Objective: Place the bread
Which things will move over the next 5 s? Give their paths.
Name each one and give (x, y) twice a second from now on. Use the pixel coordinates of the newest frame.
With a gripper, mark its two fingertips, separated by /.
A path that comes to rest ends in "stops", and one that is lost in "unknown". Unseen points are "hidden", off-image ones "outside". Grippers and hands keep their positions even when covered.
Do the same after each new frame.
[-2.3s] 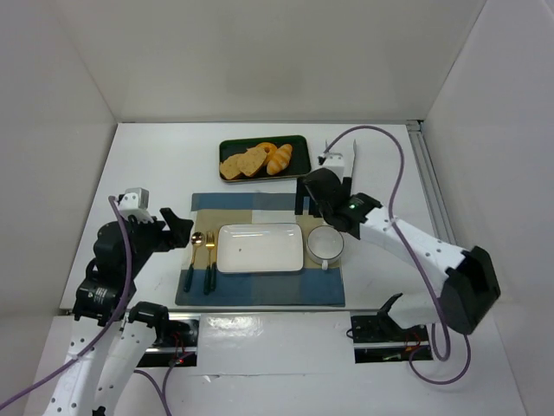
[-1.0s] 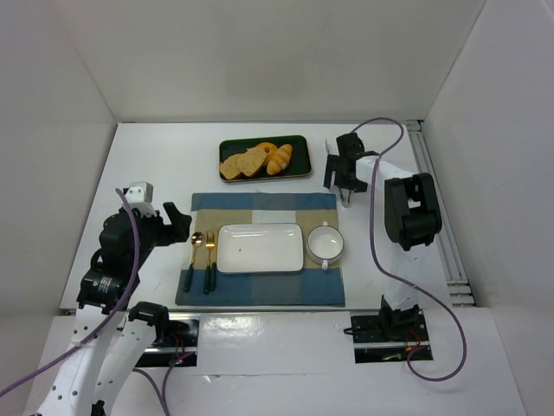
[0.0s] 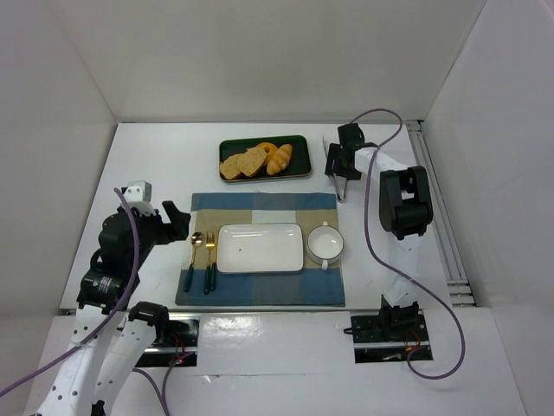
metal tongs: (339, 166) (336, 160) (337, 159) (333, 163) (332, 138) (313, 159) (308, 164) (306, 165) (300, 163) (299, 158) (302, 149)
robot's right gripper: (330, 176)/(348, 179) (328, 169)/(345, 170) (330, 170)/(344, 171) (327, 177)/(338, 179) (330, 136)/(343, 138) (309, 170)/(319, 172) (306, 170)/(315, 172) (305, 171)/(317, 175) (298, 170)/(308, 175) (297, 163)/(304, 166) (302, 156)/(307, 158)

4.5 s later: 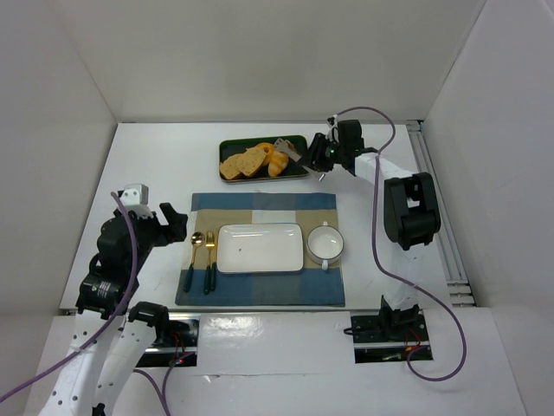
metal tongs: (299, 158) (302, 148) (312, 142) (300, 204) (297, 232) (296, 238) (295, 240) (294, 241) (298, 212) (319, 179) (343, 171)
striped croissant bread: (279, 161) (282, 151) (288, 144) (277, 211) (275, 239) (276, 244) (276, 246) (272, 245) stops
robot's right gripper: (297, 163)/(303, 166) (302, 156)/(307, 158) (311, 146)/(317, 148) (299, 205)/(306, 204) (297, 240)/(303, 239) (295, 246)/(302, 245) (293, 249)/(305, 248) (293, 250)/(305, 248) (297, 222)/(309, 222) (314, 190)/(327, 191) (339, 174)/(352, 176)

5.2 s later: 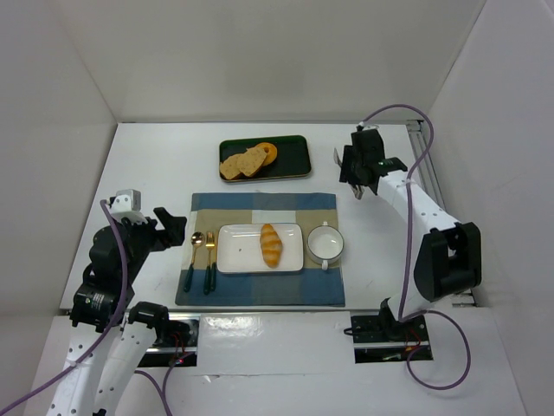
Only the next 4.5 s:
metal tongs: (351, 171) (360, 176) (359, 195) (354, 204) (348, 192) (348, 186) (350, 181) stops
robot's left gripper: (157, 219)/(184, 217) (158, 219)/(186, 217) (158, 219)/(186, 217) (158, 218)/(185, 216) (159, 218)/(186, 216) (159, 217)/(187, 215) (160, 218)/(187, 215) (161, 218)/(188, 215) (168, 221)/(193, 219) (167, 222)/(192, 222)
robot's right gripper: (345, 176)/(358, 178) (354, 187)/(366, 189) (352, 201)/(364, 202) (349, 208)/(360, 208) (341, 197)/(353, 198) (340, 190)/(357, 193) (340, 188)/(360, 191) (348, 169)/(371, 173) (310, 178)/(338, 180) (299, 205)/(329, 206)

